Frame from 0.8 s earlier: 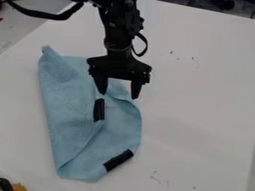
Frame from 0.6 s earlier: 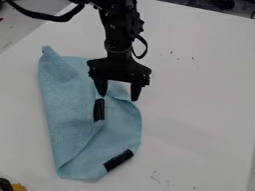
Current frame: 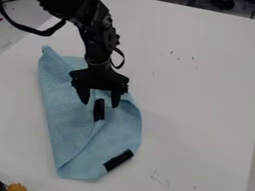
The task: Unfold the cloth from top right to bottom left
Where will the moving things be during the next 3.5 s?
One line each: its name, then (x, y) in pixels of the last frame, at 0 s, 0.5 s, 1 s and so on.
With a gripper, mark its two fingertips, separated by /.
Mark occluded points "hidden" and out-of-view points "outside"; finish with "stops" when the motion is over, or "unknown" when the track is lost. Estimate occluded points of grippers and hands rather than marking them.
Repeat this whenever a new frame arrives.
light blue cloth: (88, 116) (88, 116) (88, 116) (84, 119) (77, 121) (69, 123) (64, 128) (63, 128)
black robot gripper: (86, 104)/(114, 108) (88, 107)/(108, 109) (94, 104)/(97, 104) (49, 95)/(53, 95) (22, 112)/(23, 112) (0, 127)/(0, 127) (0, 126)/(0, 128) outside

